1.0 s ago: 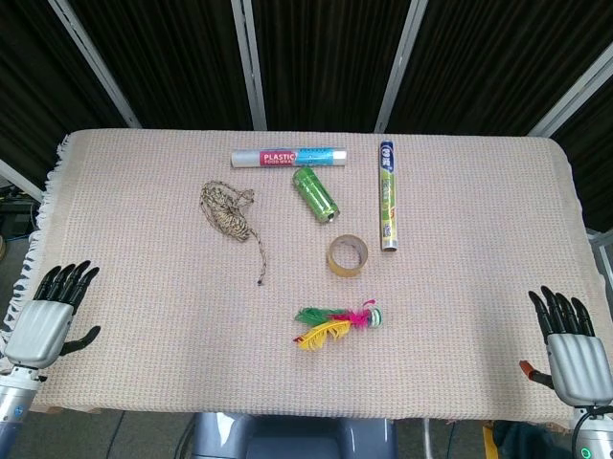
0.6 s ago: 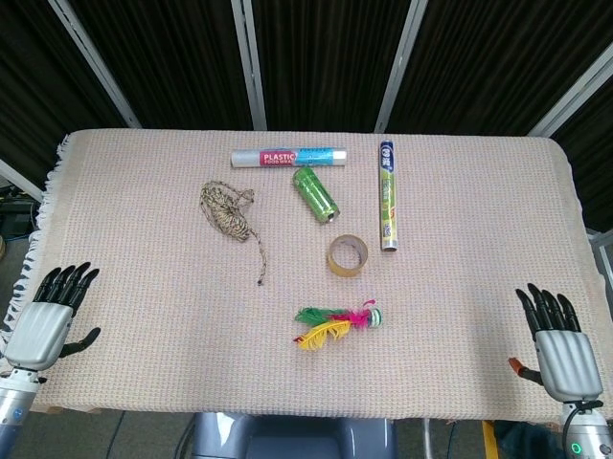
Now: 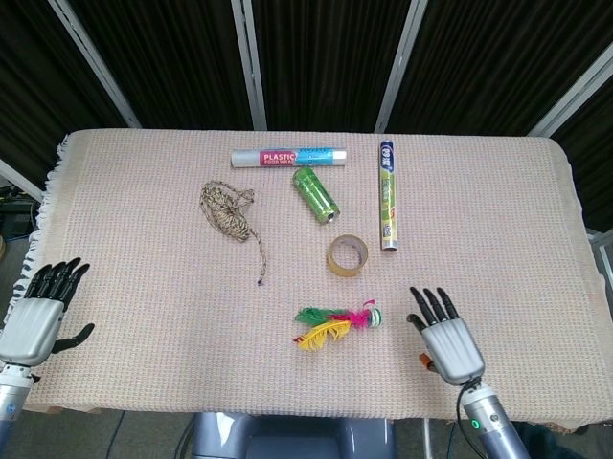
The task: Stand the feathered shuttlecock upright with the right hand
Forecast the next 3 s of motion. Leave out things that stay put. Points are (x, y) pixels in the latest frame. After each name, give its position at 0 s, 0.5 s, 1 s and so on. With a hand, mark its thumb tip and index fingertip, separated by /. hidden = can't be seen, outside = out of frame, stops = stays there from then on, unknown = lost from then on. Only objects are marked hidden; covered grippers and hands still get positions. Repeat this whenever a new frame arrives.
multicolored feathered shuttlecock: (337, 322) (337, 322) (337, 322) (338, 327) (351, 322) (376, 310) (396, 306)
right robot hand: (421, 356)/(409, 318) (380, 348)/(365, 311) (361, 346)/(344, 311) (340, 347)/(327, 319) (345, 335)/(336, 313) (378, 320)/(369, 294) (421, 320)/(409, 269)

